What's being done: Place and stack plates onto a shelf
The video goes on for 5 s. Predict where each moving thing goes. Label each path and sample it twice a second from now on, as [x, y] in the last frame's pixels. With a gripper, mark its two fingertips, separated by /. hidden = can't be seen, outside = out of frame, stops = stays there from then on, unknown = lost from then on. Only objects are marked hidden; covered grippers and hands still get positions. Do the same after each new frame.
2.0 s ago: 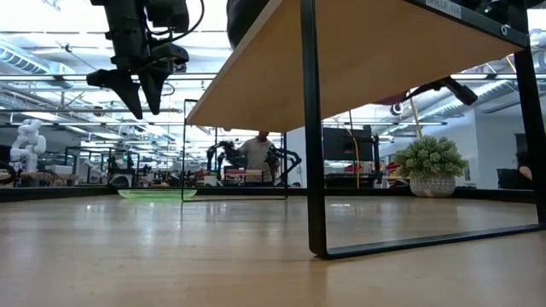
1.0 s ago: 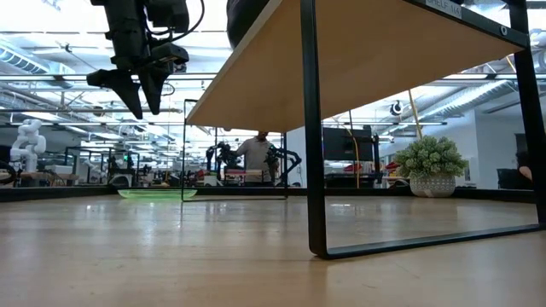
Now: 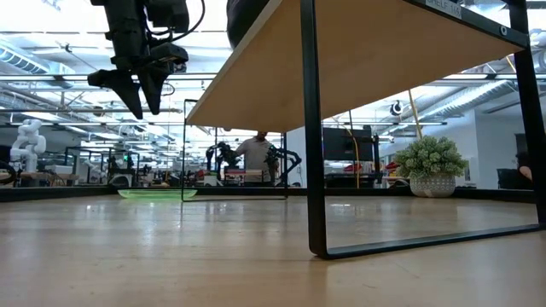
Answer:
robot's left gripper: [141, 119]/[155, 115] [141, 119]/[155, 115] [141, 119]/[156, 115] [140, 119]/[156, 115] [140, 119]/[156, 115] [140, 119]/[156, 115] [140, 115]/[156, 110] [136, 119]/[153, 114] [122, 153]/[138, 150] [125, 173]/[139, 171] [130, 180]/[144, 177]
robot's right gripper: outside outside [374, 9]/[374, 9] [386, 31]/[386, 31] [387, 37]/[387, 38] [386, 37]/[390, 41] [382, 18]/[394, 32] [382, 7]/[392, 21] [379, 12]/[388, 25] [375, 16]/[384, 28] [372, 14]/[382, 26]

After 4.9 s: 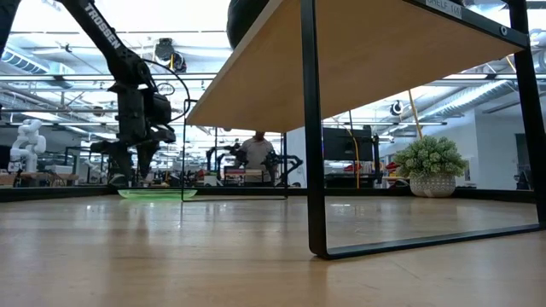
robot's left gripper: [130, 179]/[144, 177] [121, 179]/[136, 178] [119, 186]/[134, 185] [120, 195]/[137, 195] [113, 182]/[130, 181] [102, 202]/[121, 200] [114, 192]/[122, 191] [121, 194]/[129, 193] [120, 199]/[127, 197] [125, 194]/[131, 192] [129, 192]/[130, 192]
robot's right gripper: [373, 15]/[382, 27] [365, 17]/[374, 29] [352, 12]/[360, 26] stops

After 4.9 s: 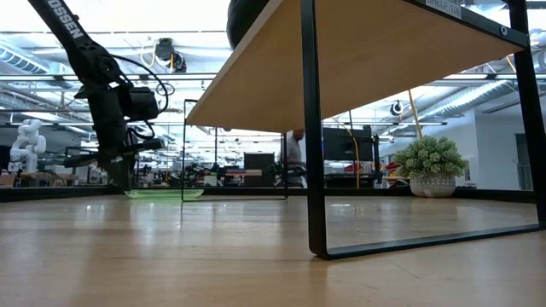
translucent green plate: [164, 194] [172, 166] [183, 134] [195, 81] [200, 38] [198, 9] [209, 1] [235, 19] [254, 51] [252, 75] hidden
robot's left gripper: [129, 193]/[129, 192] [137, 170]/[137, 170] [148, 136]/[148, 136] [160, 95]/[160, 95] [174, 55]/[174, 55] [172, 24]/[172, 24] [177, 10]/[177, 10] [200, 26]/[200, 26] [225, 51]/[225, 51] [228, 81]/[228, 81] [214, 94]/[214, 94]
robot's right gripper: [352, 8]/[360, 23] [352, 8]/[360, 23] [352, 8]/[360, 23] [352, 8]/[359, 22] [356, 11]/[357, 13] [356, 4]/[356, 4] [356, 4]/[356, 4] [358, 2]/[358, 2] outside outside outside

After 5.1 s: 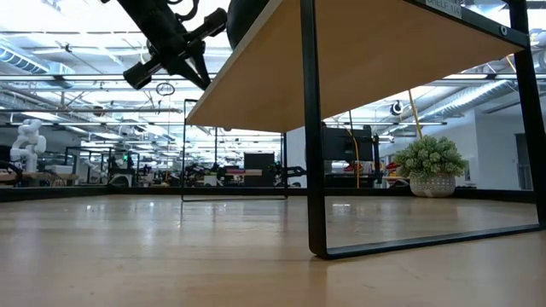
robot's left gripper: [214, 94]/[214, 94] [209, 92]/[220, 84] [213, 34]/[219, 21] outside outside outside [185, 48]/[185, 48] [165, 65]/[165, 65] [150, 76]/[150, 76] [144, 72]/[144, 71] [141, 71]/[140, 71]
robot's right gripper: outside outside outside outside outside [393, 34]/[393, 34] [405, 74]/[405, 74] [414, 92]/[414, 92] [421, 96]/[421, 96] [432, 73]/[432, 73] [437, 74]/[437, 74]

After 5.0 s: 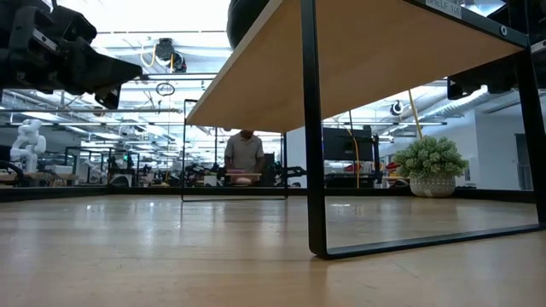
robot's left gripper: [141, 71]/[140, 71] [128, 57]/[128, 57] [127, 75]/[127, 74] stops

